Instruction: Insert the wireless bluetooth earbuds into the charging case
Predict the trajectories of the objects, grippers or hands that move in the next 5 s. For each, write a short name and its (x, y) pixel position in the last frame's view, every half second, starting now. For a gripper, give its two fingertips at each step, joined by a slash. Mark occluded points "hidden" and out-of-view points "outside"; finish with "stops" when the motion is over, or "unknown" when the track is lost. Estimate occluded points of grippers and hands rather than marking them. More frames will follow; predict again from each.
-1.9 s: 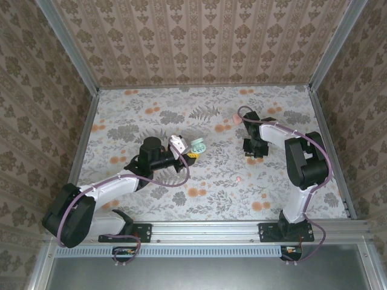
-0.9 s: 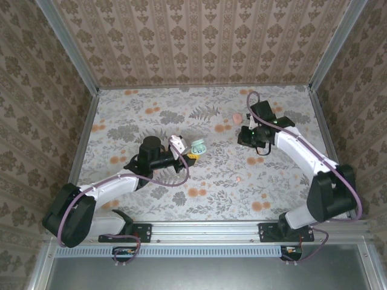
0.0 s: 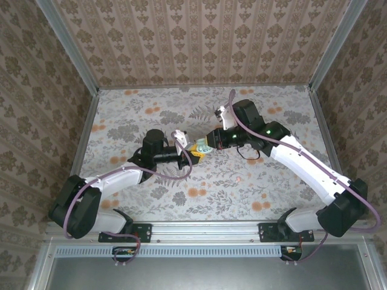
mint green charging case: (204, 146) (203, 146) (202, 144) (202, 144) (203, 145) (203, 144) (203, 142) (203, 141) (203, 140) (200, 138) (193, 136)
robot's left gripper: (202, 148)/(204, 154) (202, 149)/(204, 155) (202, 148)/(204, 154) (201, 147)/(203, 153) (201, 148)/(203, 153) (202, 147)/(203, 153) (201, 143)/(203, 149) (201, 142)/(203, 148) (201, 140)/(203, 146) (188, 133)/(197, 151) (164, 134)/(181, 146)
robot's right gripper: (206, 141)/(208, 141) (204, 143)/(206, 143) (204, 143)/(206, 143) (202, 143)/(208, 142) (210, 135)/(217, 133) (204, 135)/(211, 134) (207, 144)/(215, 142) (206, 137)/(216, 143) (199, 137)/(202, 141) (202, 133)/(204, 137) (187, 131)/(190, 134)

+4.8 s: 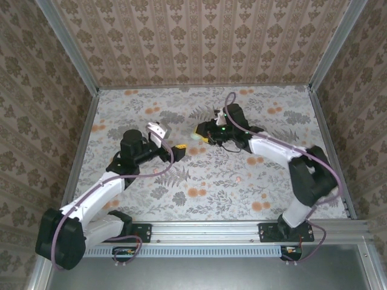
mint green charging case: (197, 136) (187, 137) (177, 137) (177, 137) (177, 137) (177, 137) (177, 137) (177, 137) hidden hidden hidden
pink charging case: hidden hidden (237, 118) (237, 118) (237, 118) hidden hidden (214, 134) (208, 142) (202, 154) (201, 159)
robot's left gripper: (171, 130)/(186, 145) (156, 134)/(175, 145) (154, 135)/(173, 144) (157, 136)/(175, 144) (162, 137)/(178, 146) (162, 137)/(178, 146) (166, 138)/(181, 149) (172, 135)/(183, 152) (180, 139)/(184, 159) (194, 146)/(193, 164) (199, 150)/(198, 165)
robot's right gripper: (195, 132)/(198, 136) (175, 133)/(179, 136) (178, 133)/(188, 138) (212, 119)/(224, 121) (228, 119)/(242, 119) (231, 122)/(243, 121) (234, 123)/(240, 122) (226, 133)/(231, 130) (207, 150)/(212, 145) (205, 165)/(207, 158) (206, 167)/(207, 159)

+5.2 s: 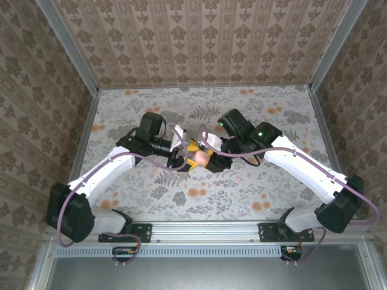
pink charging case: (201, 158) (201, 158) (201, 157) (194, 152) (189, 147) (192, 145) (194, 145) (194, 143) (193, 141) (193, 140) (185, 137)
robot's left gripper: (199, 151)/(198, 165) (200, 150)/(198, 165) (200, 155)/(199, 163) (194, 152)/(194, 157) (184, 145)/(186, 150) (191, 146)/(193, 151) (191, 145)/(193, 150) (191, 144)/(193, 149) (189, 141)/(191, 147) (190, 144)/(192, 149) (185, 142)/(187, 147)
robot's right gripper: (206, 166)/(207, 159) (205, 166)/(206, 159) (205, 166)/(206, 159) (203, 158)/(209, 144) (196, 149)/(205, 138) (191, 145)/(202, 137) (194, 148)/(205, 138) (196, 150)/(206, 141) (195, 145)/(204, 138) (199, 132)/(209, 127) (202, 132)/(212, 128)

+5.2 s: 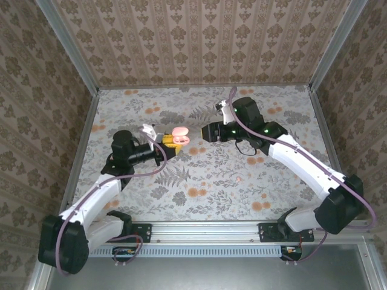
pink charging case: (180, 136) (169, 139) (159, 142) (155, 142) (153, 142) (152, 143) (155, 145) (162, 145) (171, 145) (178, 146) (185, 147)
robot's left gripper: (177, 140)/(180, 145) (165, 145)/(168, 150) (155, 147)/(160, 152) (151, 147)/(156, 152) (150, 147)/(155, 152) (149, 147)/(154, 152) (151, 148)/(156, 153) (156, 145)/(160, 150) (167, 147)/(171, 152) (172, 145)/(175, 149) (184, 147)/(186, 152)
robot's right gripper: (202, 132)/(212, 131) (191, 150)/(200, 151) (160, 170)/(167, 169) (156, 171)/(162, 169) (153, 171)/(160, 169) (155, 171)/(159, 169) (169, 171)/(173, 170) (201, 168)/(205, 166) (210, 172)/(217, 168) (210, 160)/(216, 157) (198, 152)/(203, 149)

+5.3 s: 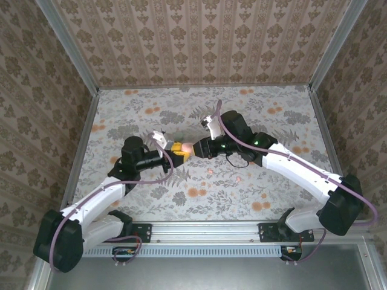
pink charging case: (189, 148) (188, 146) (187, 144) (187, 143) (187, 144) (185, 142) (180, 140) (178, 140) stops
robot's left gripper: (186, 148)/(188, 153) (186, 149)/(189, 154) (185, 147)/(188, 152) (184, 145)/(187, 150) (185, 148)/(188, 153) (182, 147)/(185, 152) (176, 144)/(179, 148) stops
robot's right gripper: (192, 150)/(196, 148) (193, 154)/(196, 153) (190, 155)/(193, 154) (191, 151)/(194, 150) (192, 140)/(195, 139) (195, 142)/(198, 142) (205, 161)/(209, 162) (201, 176)/(203, 176) (209, 173)/(210, 173) (217, 169)/(218, 169) (219, 164)/(221, 165)

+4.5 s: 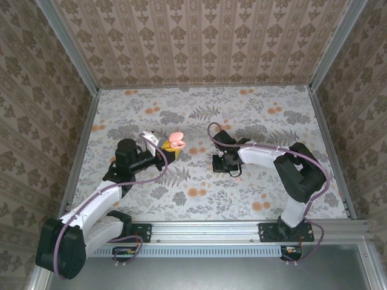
pink charging case: (177, 140) (177, 141) (177, 141) (177, 142) (176, 142) (176, 142) (176, 142) (176, 143) (176, 143) (178, 144) (186, 145)
robot's right gripper: (218, 169)/(218, 169) (219, 164)/(221, 164) (212, 167)/(212, 167) (208, 170)/(208, 170) (209, 162)/(210, 162) (208, 148)/(211, 148) (209, 154)/(215, 154) (210, 159)/(215, 158) (211, 163)/(215, 161) (212, 162)/(215, 161) (216, 149)/(219, 148)

